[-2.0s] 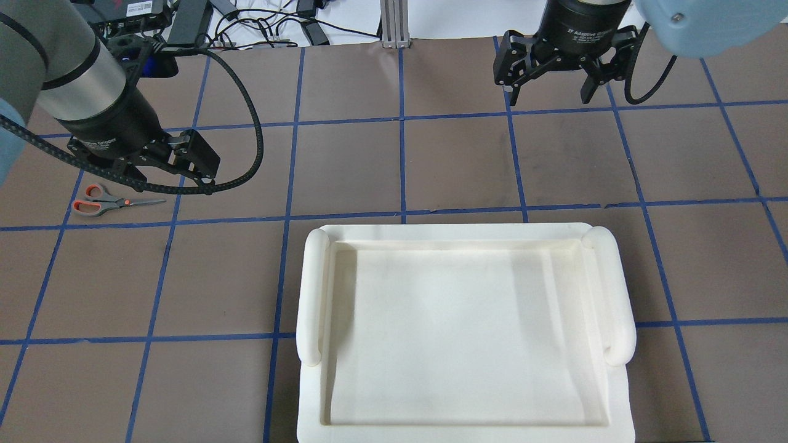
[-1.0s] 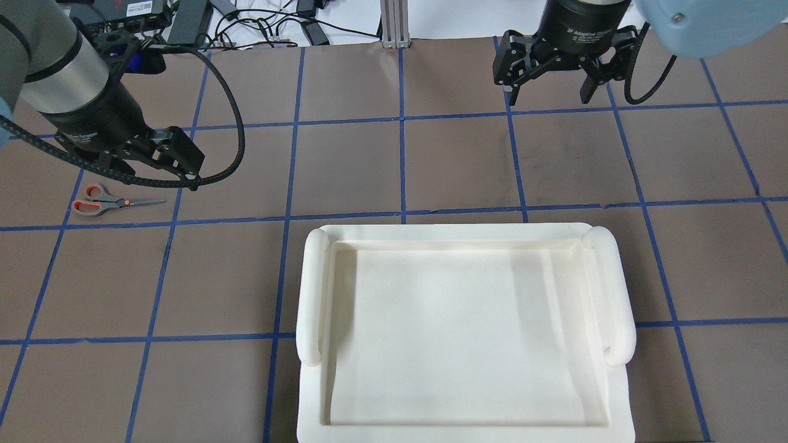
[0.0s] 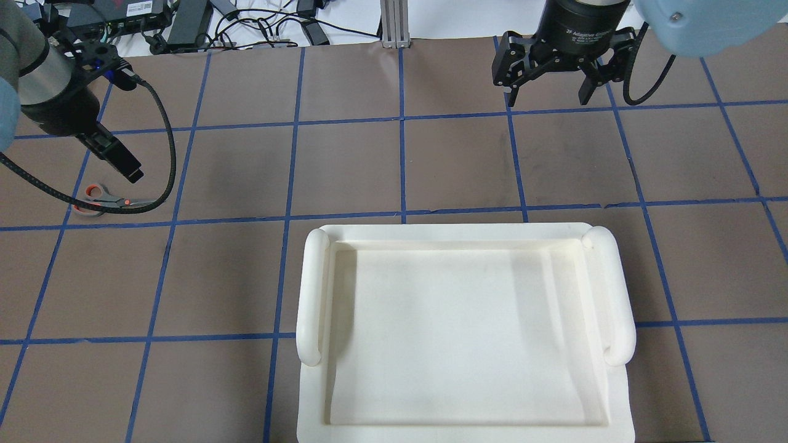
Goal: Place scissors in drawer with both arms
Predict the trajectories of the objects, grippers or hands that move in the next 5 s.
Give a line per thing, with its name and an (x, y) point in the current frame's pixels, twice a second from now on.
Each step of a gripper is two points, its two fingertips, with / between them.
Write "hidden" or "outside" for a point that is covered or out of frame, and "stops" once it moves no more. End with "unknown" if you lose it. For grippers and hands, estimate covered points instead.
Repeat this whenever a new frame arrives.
orange-handled scissors: (112, 201) (112, 201) (112, 201) (112, 201) (112, 201) (112, 201) (112, 201) (112, 201) (110, 199) (110, 189) (113, 176)
robot's left gripper: (103, 151)/(139, 179) (82, 166)/(97, 199) (81, 178)/(84, 213) (98, 181)/(91, 217) (111, 185)/(102, 220) (117, 189)/(108, 223) (120, 190)/(111, 224) (121, 192)/(112, 223) (121, 198)/(116, 212) (122, 186)/(117, 200) (125, 171)/(118, 186)
robot's right gripper: (513, 101)/(579, 100) (512, 102)/(578, 100) (506, 114)/(568, 104) (469, 126)/(525, 117) (463, 129)/(515, 116) (485, 121)/(528, 93) (460, 144)/(495, 113) (440, 175)/(463, 141) (450, 197)/(458, 160) (454, 220)/(456, 183) (447, 235)/(448, 199)

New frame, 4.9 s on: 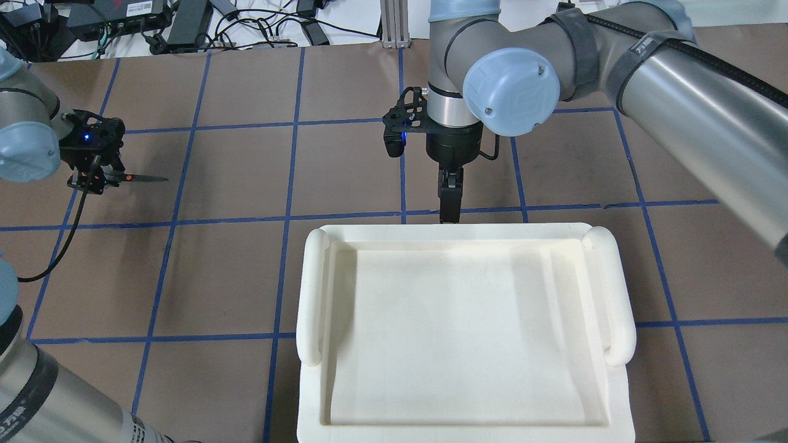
orange-handled scissors: (114, 177) (110, 172) (116, 169) (122, 168) (124, 169) stops
robot's right gripper: (448, 231)/(449, 195) (447, 242)/(448, 206) (445, 247)/(446, 212) (440, 246)/(442, 212) (440, 247)/(441, 212) (439, 248)/(440, 214) (437, 247)/(438, 212) (437, 247)/(438, 213) (435, 244)/(436, 209) (432, 230)/(432, 194) (433, 214)/(431, 176)

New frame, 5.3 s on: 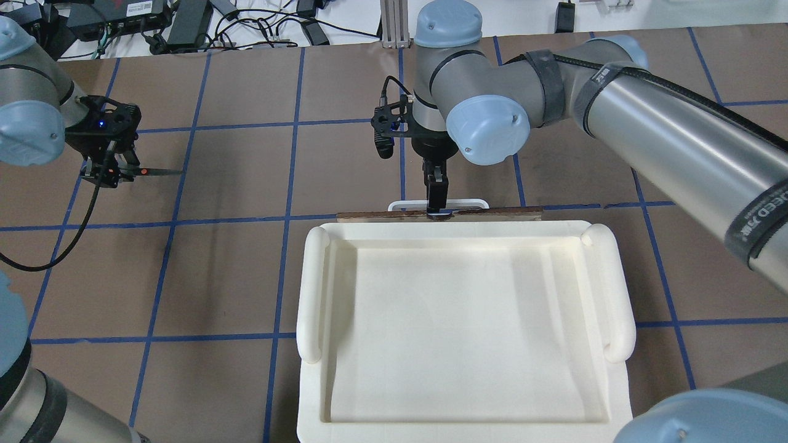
orange-handled scissors: (130, 171) (134, 171) (136, 171) (137, 171) (140, 170) (141, 170) (149, 167) (172, 161) (209, 157) (248, 154) (306, 165)
wooden drawer with white handle: (442, 267) (440, 257) (439, 245) (436, 232) (438, 221) (437, 216) stops
robot's left gripper: (140, 168)/(134, 183) (144, 167)/(137, 183) (145, 168)/(139, 183) (146, 168)/(141, 183) (150, 167)/(144, 182) (152, 167)/(146, 182) (157, 164)/(151, 179) (178, 157)/(173, 172) (211, 150)/(207, 167) (255, 150)/(252, 168) (313, 163)/(312, 182)
robot's right gripper: (433, 210)/(430, 171) (431, 203)/(427, 165) (429, 191)/(426, 153) (426, 178)/(423, 141) (429, 168)/(427, 131) (428, 160)/(427, 123) (426, 149)/(428, 111) (435, 128)/(448, 89) (471, 94)/(502, 58) (514, 76)/(560, 50) (536, 84)/(589, 66)

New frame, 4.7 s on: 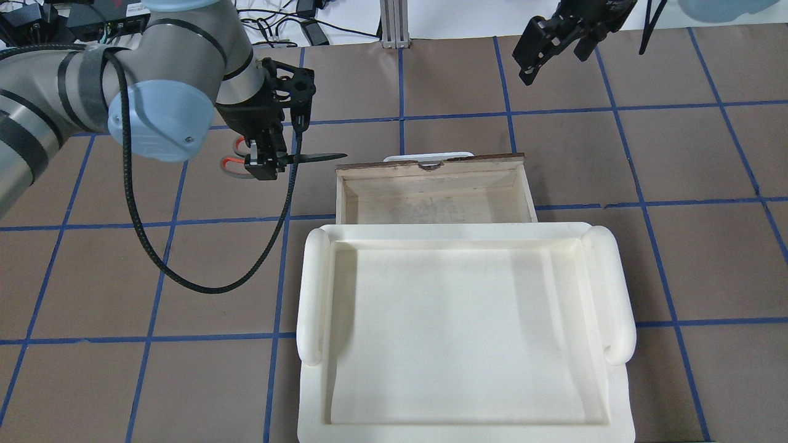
orange-handled scissors: (277, 158) (332, 173) (380, 189) (388, 198) (397, 207) (405, 216) stops
robot's left gripper: (283, 155)/(281, 173) (334, 170)/(333, 189) (378, 184)/(378, 204) (399, 199)/(399, 219) (407, 203)/(406, 222) (404, 188)/(404, 224) (381, 164)/(396, 200) (299, 128)/(341, 153) (207, 115)/(263, 123) (160, 136)/(218, 136) (160, 151)/(219, 147)
robot's right gripper: (527, 79)/(578, 57) (539, 88)/(594, 71) (550, 83)/(609, 69) (561, 87)/(619, 75) (571, 92)/(630, 81) (584, 93)/(645, 80) (582, 86)/(648, 80) (563, 84)/(631, 85) stops

